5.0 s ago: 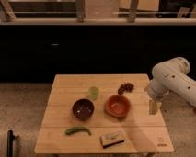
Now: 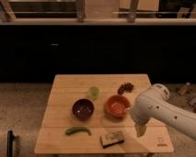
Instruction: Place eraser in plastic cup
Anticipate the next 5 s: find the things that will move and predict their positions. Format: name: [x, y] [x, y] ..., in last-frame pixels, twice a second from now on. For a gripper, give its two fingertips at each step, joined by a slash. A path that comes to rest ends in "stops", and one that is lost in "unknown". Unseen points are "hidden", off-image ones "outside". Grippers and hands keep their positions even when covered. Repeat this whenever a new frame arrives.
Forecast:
robot's right gripper: [139, 133]/[126, 110] [134, 135]/[121, 112] [130, 137]/[118, 114] [126, 139]/[114, 117] [123, 139]/[114, 119] [123, 140]/[112, 119] [122, 141]/[113, 120] [121, 145]/[111, 122] [117, 145]/[109, 122] [115, 147]/[108, 123] [115, 147]/[108, 124]

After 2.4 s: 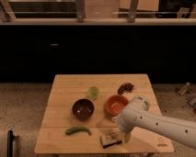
white and black eraser: [112, 140] [112, 140] [112, 140] [112, 140] [112, 140] [112, 140] [112, 137] [112, 134] [112, 130] [113, 127] [113, 124]
robot's right gripper: [123, 140]/[113, 118] [122, 139]/[113, 121] [122, 144]/[111, 121] [118, 145]/[109, 122] [115, 146]/[108, 123] [115, 147]/[108, 124] [114, 147]/[108, 124] [113, 143]/[108, 128] [111, 137]/[110, 134] [110, 136]/[110, 135] [112, 134]/[111, 132]

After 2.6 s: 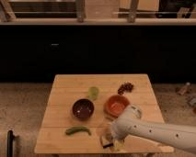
white and black eraser: [112, 140] [112, 136] [112, 133] [112, 130] [113, 126] [113, 123] [113, 120] [113, 116] [113, 113] [113, 110] [113, 106]
robot's right gripper: [115, 147]/[108, 124] [114, 147]/[108, 124] [112, 142]/[108, 130] [110, 136]/[110, 135] [110, 136]/[110, 134] [113, 133]/[113, 131] [114, 128]/[113, 127] [115, 122]/[115, 121] [115, 114]/[115, 113] [112, 107]/[112, 106] [110, 104]/[110, 103]

